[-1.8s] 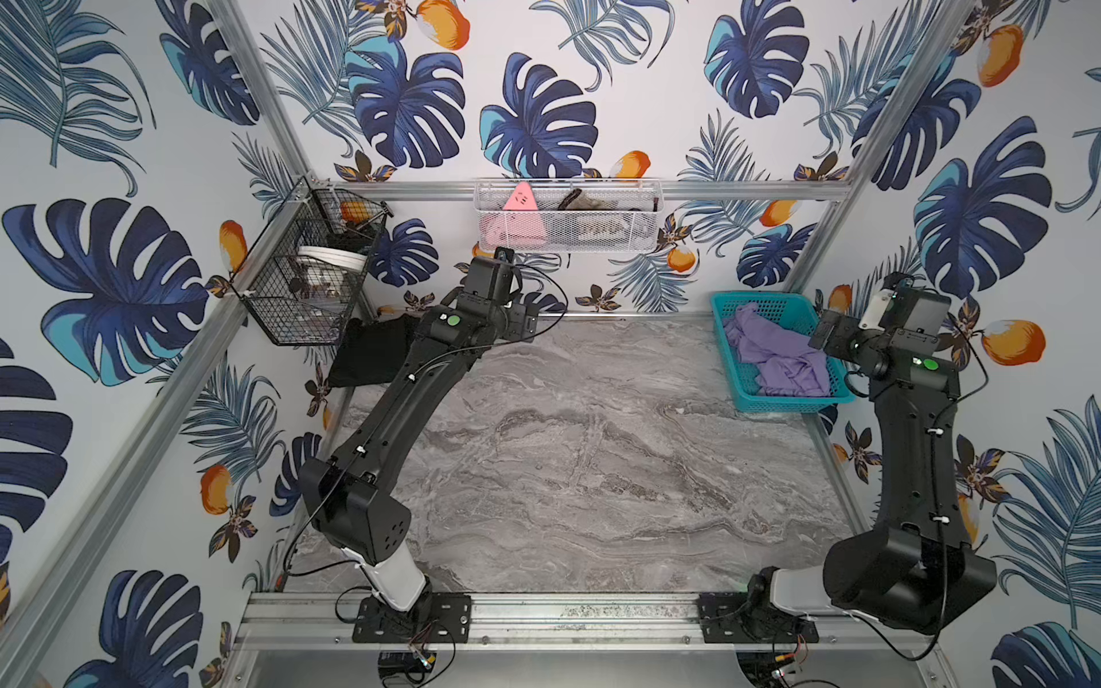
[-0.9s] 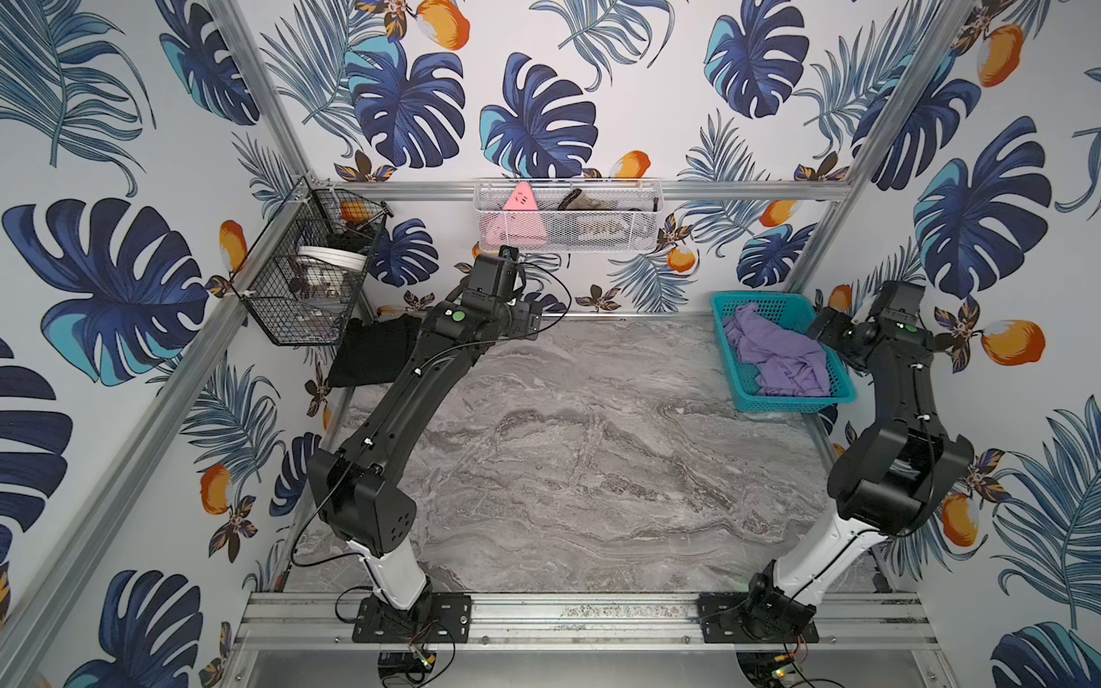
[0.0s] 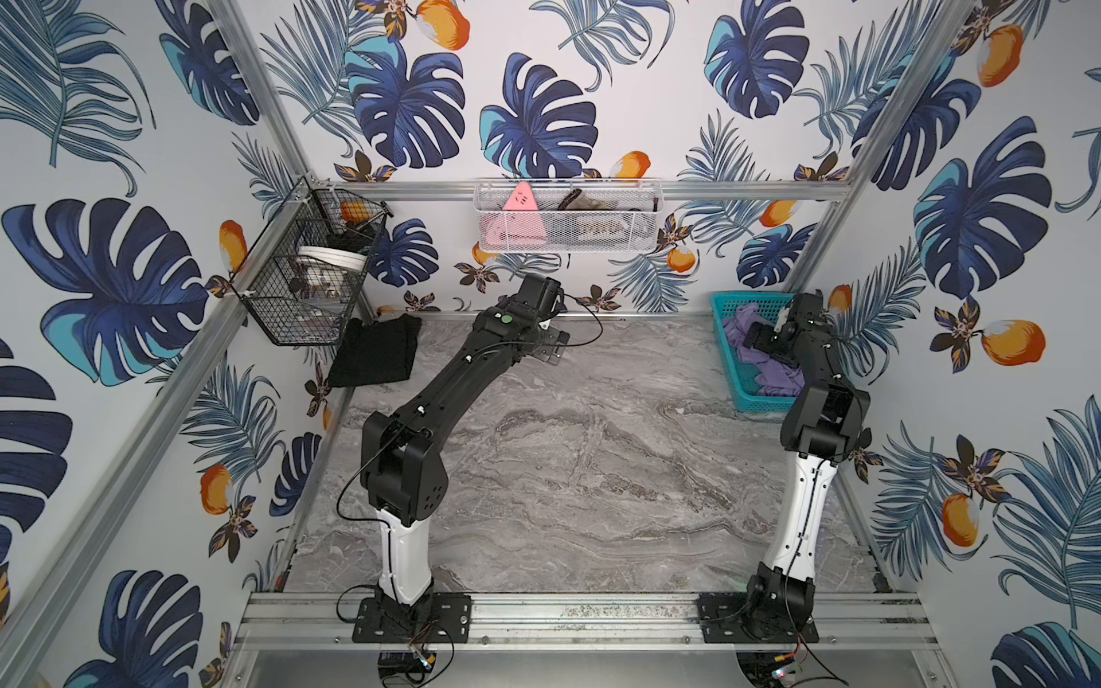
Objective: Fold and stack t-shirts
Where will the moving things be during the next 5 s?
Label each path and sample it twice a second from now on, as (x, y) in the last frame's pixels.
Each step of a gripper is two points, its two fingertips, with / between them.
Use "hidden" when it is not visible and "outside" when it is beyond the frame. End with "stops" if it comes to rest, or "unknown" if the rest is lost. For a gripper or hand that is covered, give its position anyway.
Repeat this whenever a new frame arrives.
purple t-shirt: (778, 354) (772, 353) (772, 341) (714, 247) (663, 315) (620, 361) (578, 392) (544, 416) stops
robot's left gripper: (516, 328)/(555, 345) (536, 327)/(574, 346) (556, 306)/(596, 330) (524, 297)/(567, 320) (406, 276)/(462, 281) (319, 303)/(382, 292) (278, 317)/(343, 294) (400, 368)/(445, 355) (419, 375)/(462, 364) (436, 445)/(477, 431) (434, 448)/(473, 438)
robot's right gripper: (747, 341)/(780, 355) (757, 342)/(759, 343) (772, 303)/(775, 304) (755, 175)/(759, 175) (678, 247)/(682, 247) (600, 274)/(603, 273) (511, 363)/(538, 361) (645, 349)/(674, 354) (670, 349)/(673, 350) (627, 405)/(639, 406) (626, 404)/(640, 405)

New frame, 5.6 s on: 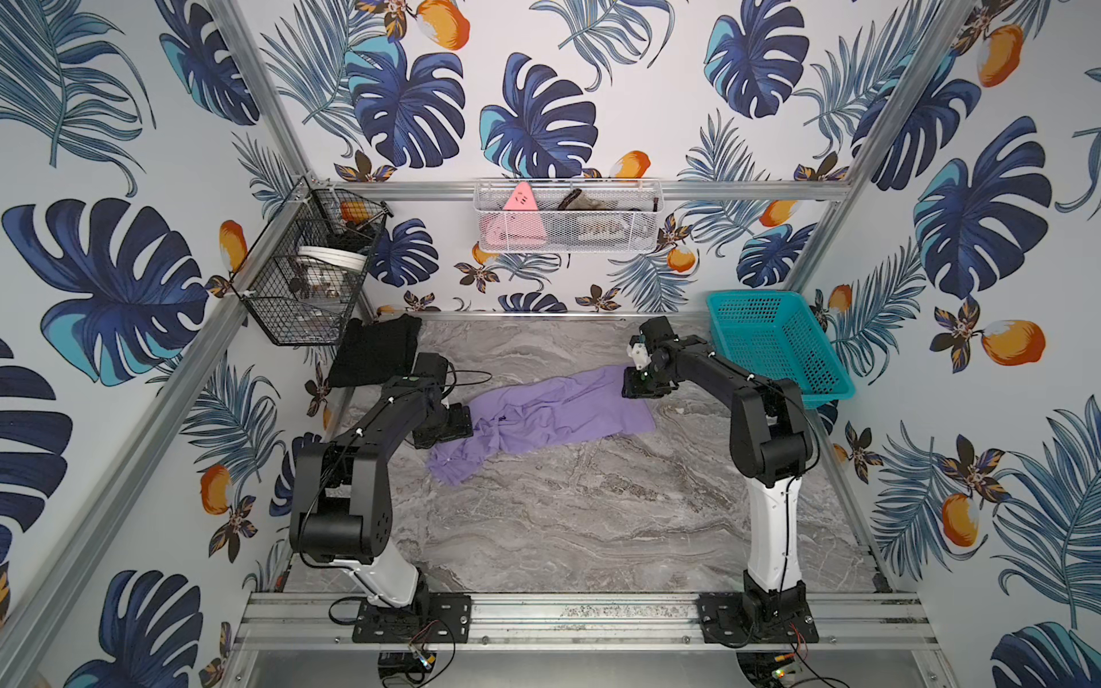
purple t-shirt: (544, 416) (544, 416) (544, 415) (545, 413) (544, 413) (538, 413) (544, 412) (558, 411) (573, 409) stops
robot's left gripper: (437, 441)/(469, 433) (441, 439)/(473, 432) (440, 423)/(470, 417) (438, 433)/(472, 428) (453, 445)/(462, 444) (452, 419)/(454, 419) (442, 357)/(444, 357) (435, 345)/(438, 345) (434, 394)/(477, 394) (465, 430)/(504, 426) (487, 429)/(515, 427)
robot's right gripper: (623, 395)/(636, 394) (624, 394)/(625, 393) (627, 382)/(628, 382) (636, 376)/(637, 376) (633, 369)/(634, 369) (638, 375)/(639, 374) (655, 358)/(656, 358) (688, 384)/(689, 384) stops

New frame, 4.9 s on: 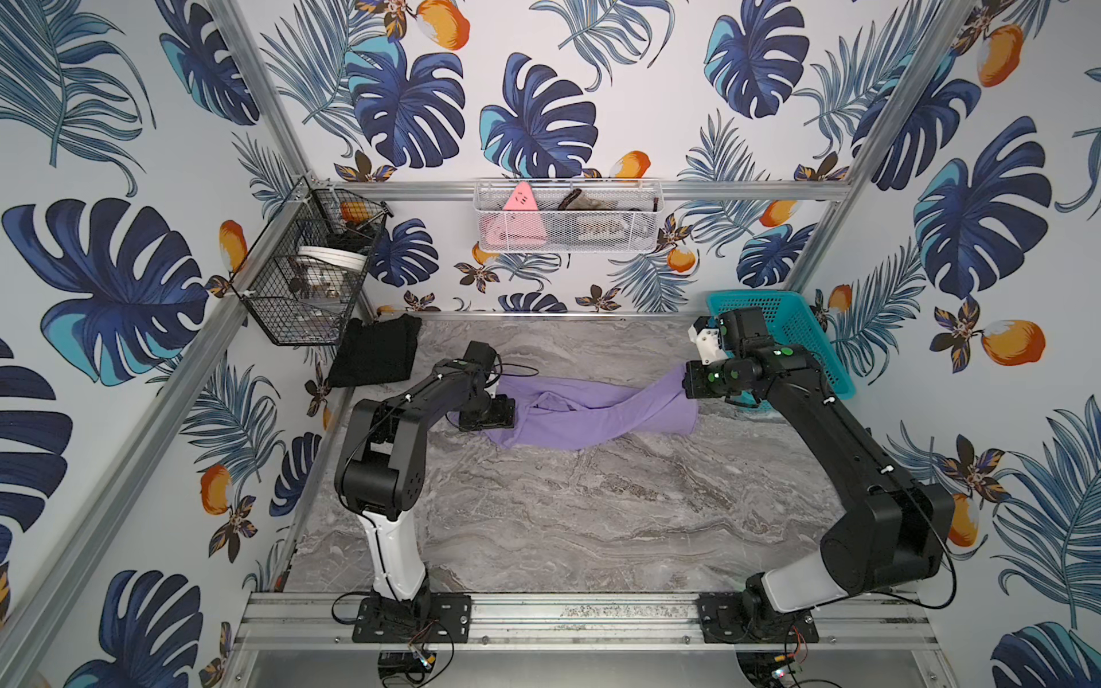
purple t-shirt: (573, 409) (560, 401) (546, 392) (543, 391) (553, 400) (559, 406) (559, 406) (552, 413) (553, 416) (559, 423) (563, 427)
robot's left gripper: (483, 428)/(514, 426) (497, 427)/(499, 427) (489, 340)/(493, 340) (474, 283)/(477, 283) (469, 293)/(480, 296) (450, 322)/(491, 331) (467, 422)/(502, 429) (448, 453)/(485, 464) (444, 462)/(479, 471) (467, 452)/(497, 461) (459, 464)/(487, 478)
robot's right gripper: (684, 384)/(685, 384) (688, 384)/(689, 384) (689, 382)/(690, 382) (689, 387)/(690, 387) (699, 408)/(700, 408) (695, 406)/(696, 406) (693, 401)/(694, 401) (695, 389)/(696, 389) (693, 369)/(694, 368) (689, 394)/(700, 388) (689, 377)/(695, 375)

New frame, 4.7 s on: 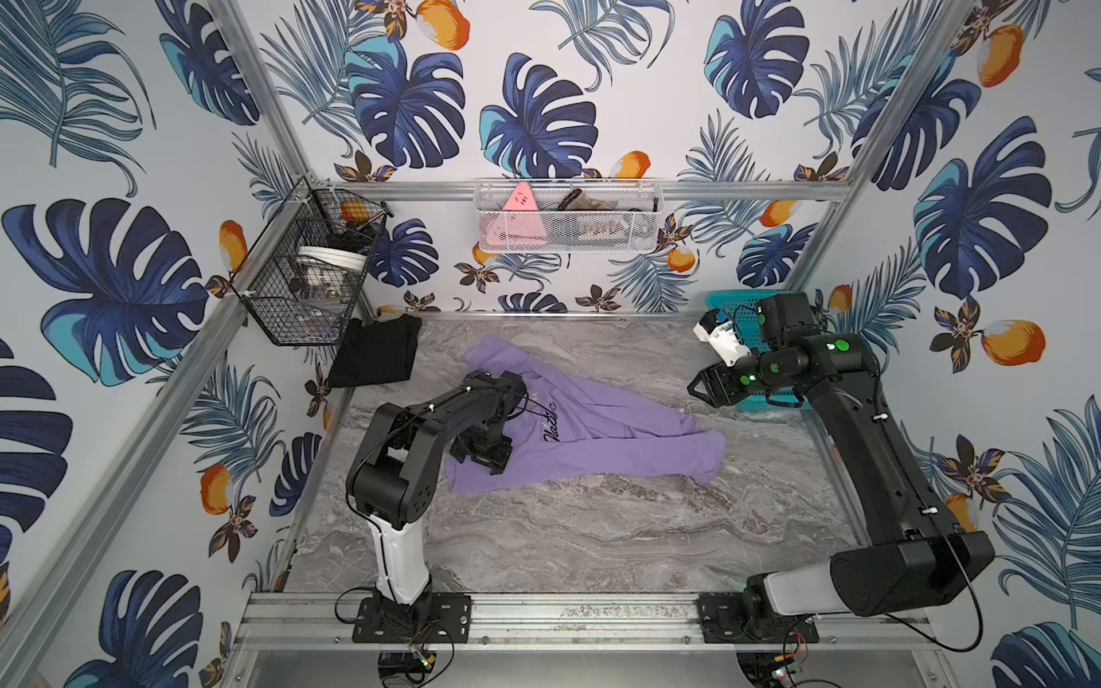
purple t-shirt: (563, 427) (563, 427) (563, 427) (554, 435) (545, 443) (537, 451) (537, 451) (537, 451) (541, 445) (553, 435) (564, 432)
robot's left gripper: (462, 462)/(492, 474) (456, 467)/(483, 481) (450, 469)/(474, 484) (484, 431)/(486, 432) (469, 458)/(471, 460) (461, 471)/(463, 473) stops
robot's right gripper: (689, 390)/(713, 377) (674, 394)/(682, 393) (655, 405)/(675, 403) (655, 382)/(660, 381) (658, 383)/(663, 382) (646, 404)/(667, 402) (643, 415)/(654, 414) (644, 416)/(645, 416) (645, 373)/(646, 372) (670, 333)/(671, 333) (665, 335)/(682, 331)

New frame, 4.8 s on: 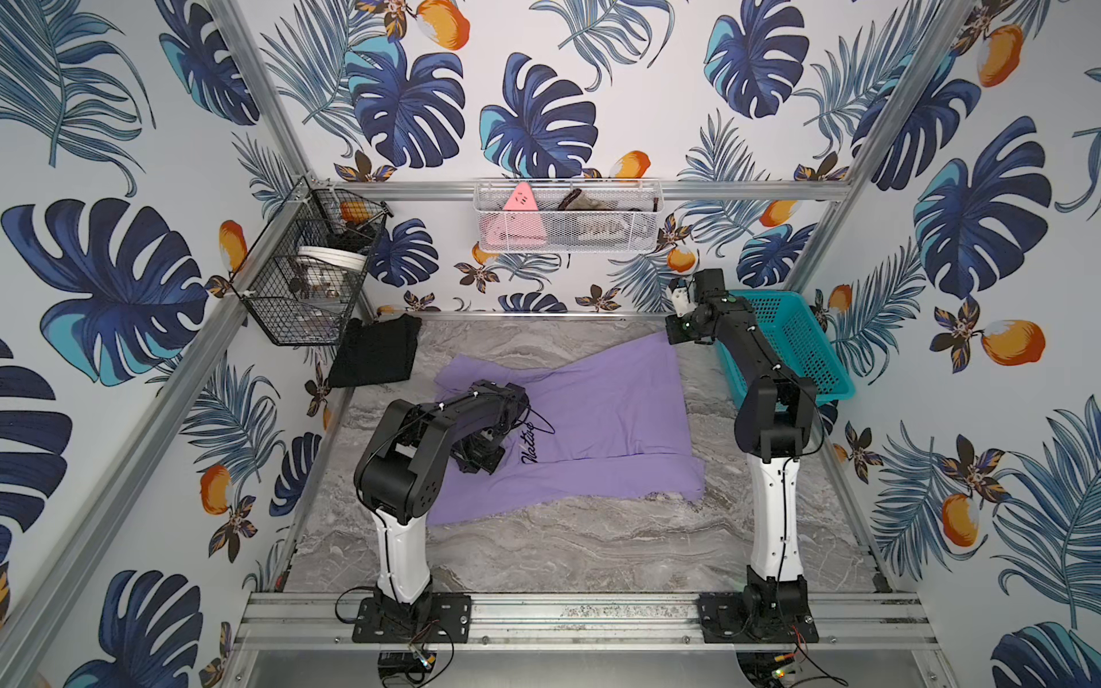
robot's left gripper: (462, 470)/(464, 472) (472, 446)/(481, 451) (470, 401)/(492, 407) (487, 402)/(488, 402) (485, 388)/(487, 389) (484, 372)/(487, 372) (492, 365)/(494, 366) (493, 390)/(496, 391) (472, 399)/(508, 419) (443, 402)/(479, 419) (435, 397)/(467, 418)
robot's right gripper: (669, 332)/(671, 332) (648, 334)/(680, 325) (641, 353)/(673, 342) (652, 364)/(685, 352) (652, 364)/(685, 353) (651, 362)/(683, 351) (651, 362)/(683, 352) (648, 356)/(680, 346) (644, 365)/(676, 357) (658, 402)/(658, 402) (633, 397)/(634, 397)

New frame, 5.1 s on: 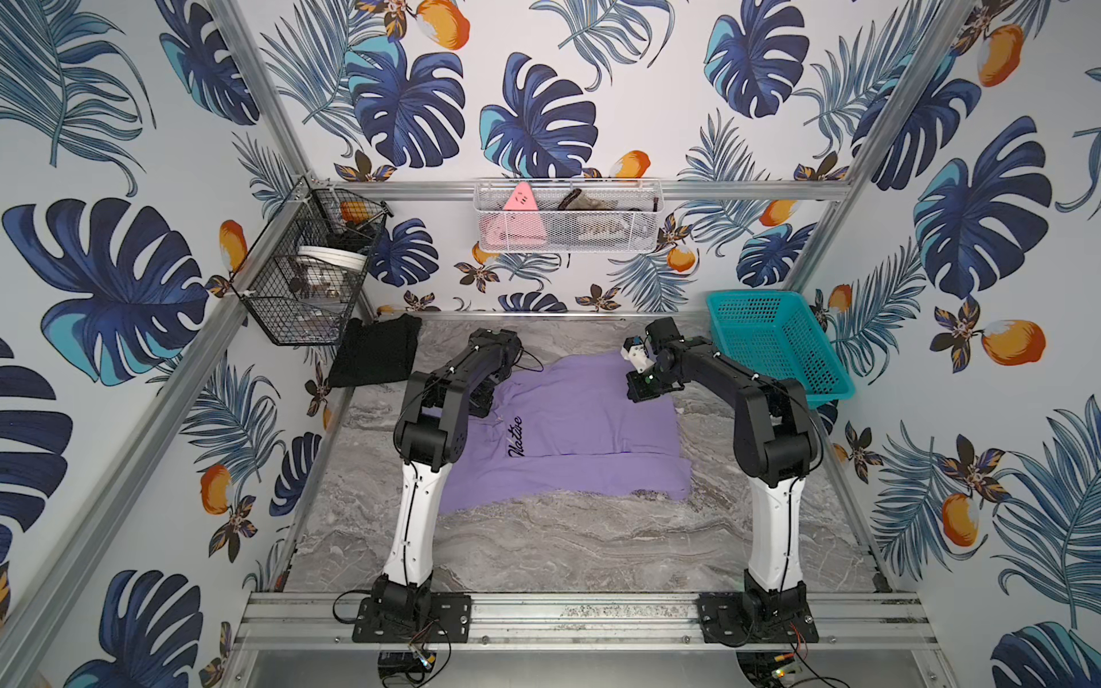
purple t-shirt: (559, 430) (556, 419) (553, 408) stops
robot's left gripper: (436, 391)/(466, 413) (447, 351)/(475, 371) (432, 319)/(465, 339) (404, 403)/(441, 417) (401, 393)/(438, 408) stops
robot's right gripper: (629, 397)/(630, 396) (617, 377)/(618, 376) (612, 350)/(635, 345) (631, 424)/(651, 429) (670, 459)/(694, 477) (672, 473)/(692, 496) (654, 448)/(672, 469) (635, 456)/(649, 469) (641, 461)/(654, 472) (646, 474)/(657, 484) (652, 480)/(653, 481)

